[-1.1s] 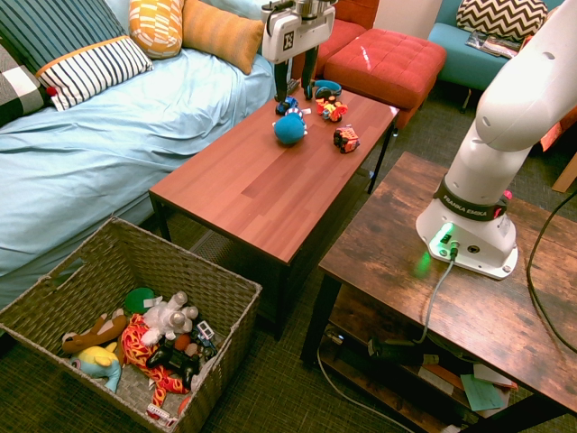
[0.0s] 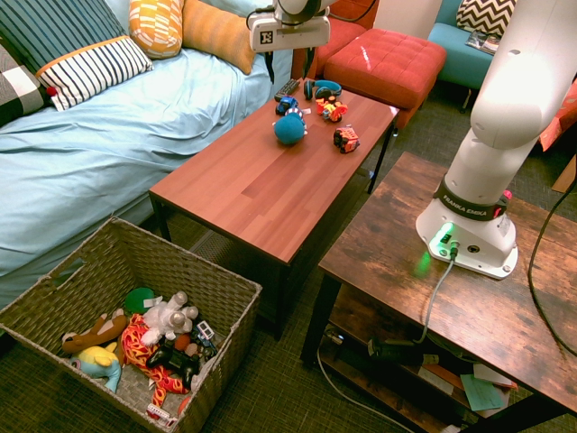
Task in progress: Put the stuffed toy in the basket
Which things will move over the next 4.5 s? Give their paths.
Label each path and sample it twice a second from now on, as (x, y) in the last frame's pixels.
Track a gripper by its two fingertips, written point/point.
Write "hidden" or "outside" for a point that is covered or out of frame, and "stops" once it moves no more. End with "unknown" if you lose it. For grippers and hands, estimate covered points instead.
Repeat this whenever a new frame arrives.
blue stuffed toy: (290, 127) (290, 127) (289, 128) (288, 129) (288, 129) (285, 124) (246, 119) (203, 150) (167, 203) (132, 256)
gripper: (300, 78)/(273, 81) (302, 90)/(275, 90) (299, 113)/(274, 113) (299, 125)/(276, 127) (300, 129)/(276, 130) (292, 126)/(277, 127) (257, 103)/(245, 104) (220, 122)/(206, 125) (136, 188)/(120, 194) (127, 258)/(112, 268)

